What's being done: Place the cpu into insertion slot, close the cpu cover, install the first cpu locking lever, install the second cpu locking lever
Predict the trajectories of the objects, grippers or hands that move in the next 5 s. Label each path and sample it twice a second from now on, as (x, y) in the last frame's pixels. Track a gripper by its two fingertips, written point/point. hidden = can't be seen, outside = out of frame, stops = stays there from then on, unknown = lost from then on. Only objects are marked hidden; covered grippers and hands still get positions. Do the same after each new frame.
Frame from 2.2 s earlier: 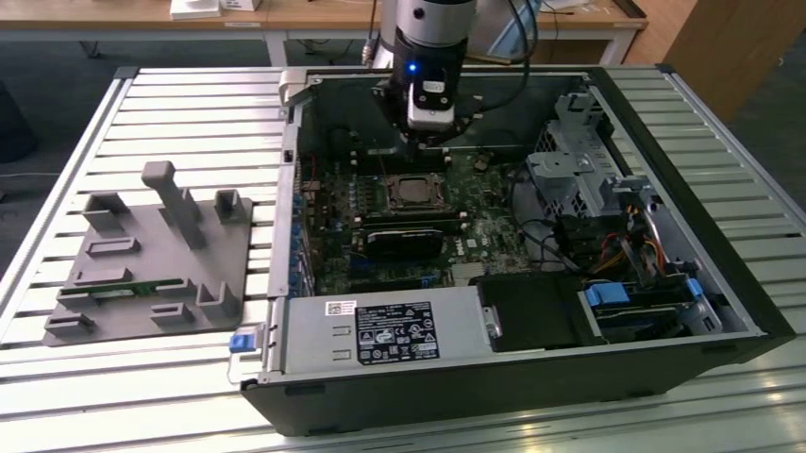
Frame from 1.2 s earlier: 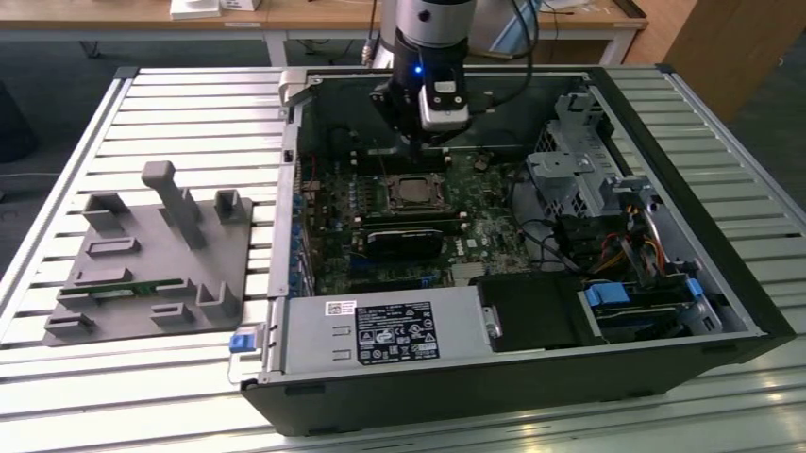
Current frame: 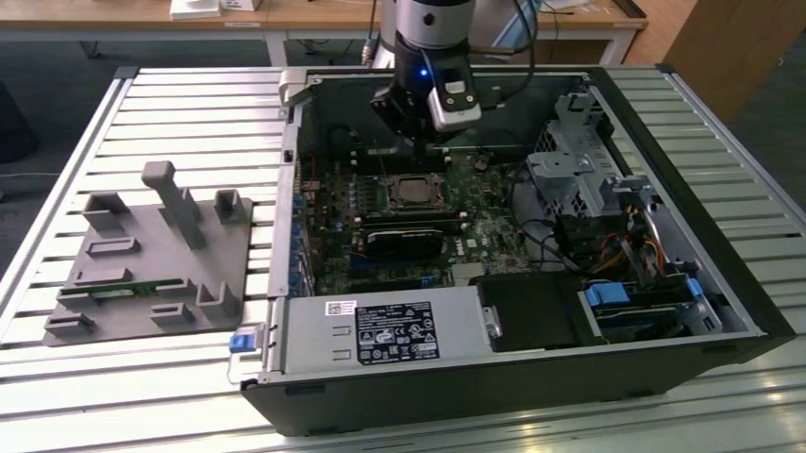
gripper: (418, 167)/(418, 167) (418, 167)/(417, 167) (417, 167)/(417, 167) (416, 167)/(415, 167) (407, 167)/(406, 167) (397, 168)/(396, 168) (388, 169)/(387, 169) (378, 170)/(378, 170) (372, 169)/(371, 169) (368, 166)/(367, 166) (367, 160)/(367, 160)

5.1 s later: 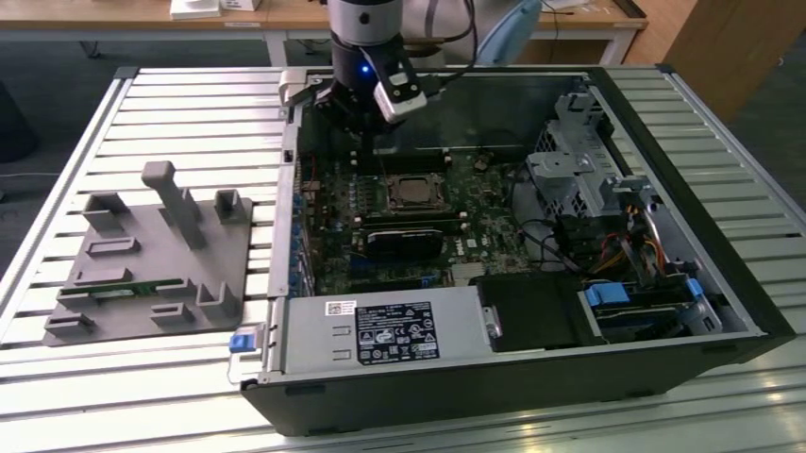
first metal cpu locking lever: (371, 169) (377, 165) (384, 162) (403, 164) stops
gripper: (367, 160)/(367, 160) (370, 159)/(369, 159) (379, 158)/(378, 158) (393, 157)/(393, 157) (399, 157)/(398, 157) (399, 155)/(398, 155) (403, 158)/(403, 158) (408, 161)/(407, 161) stops

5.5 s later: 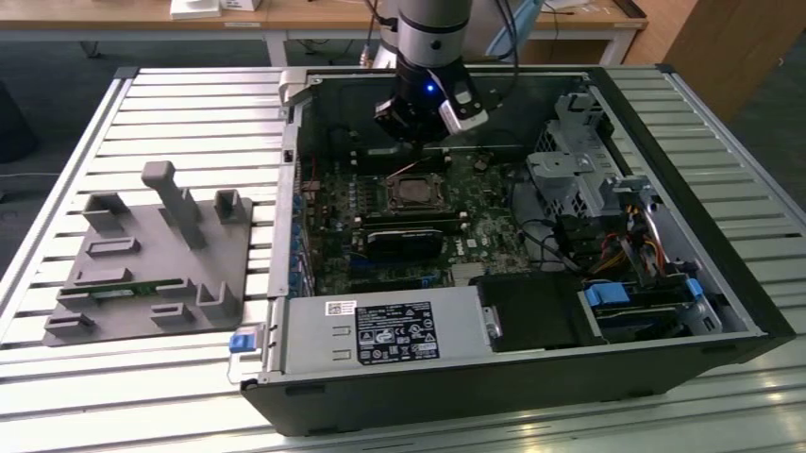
gripper: (414, 165)/(414, 165) (416, 166)/(416, 166) (419, 168)/(418, 168) (420, 172)/(420, 172) stops

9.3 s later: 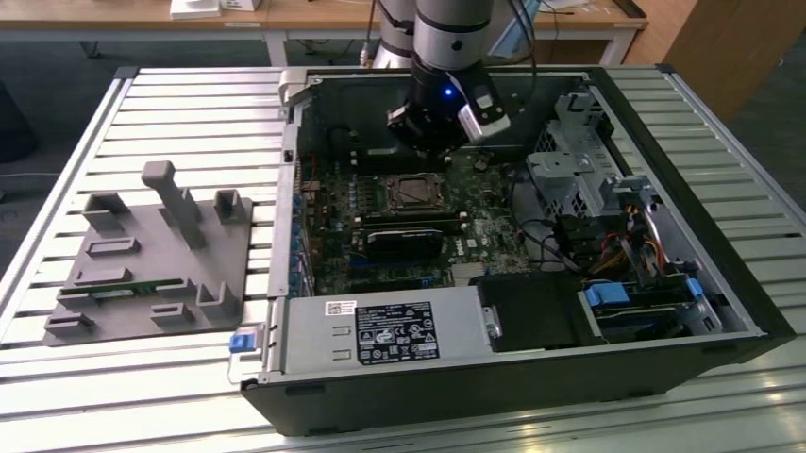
gripper: (428, 175)/(428, 175) (430, 183)/(429, 183) (431, 187)/(430, 187) (431, 188)/(430, 188) (432, 195)/(431, 195) (432, 200)/(431, 200) (421, 202)/(421, 202) (410, 204)/(409, 204) (407, 207)/(406, 207) (407, 210)/(406, 210) (401, 211)/(401, 211)

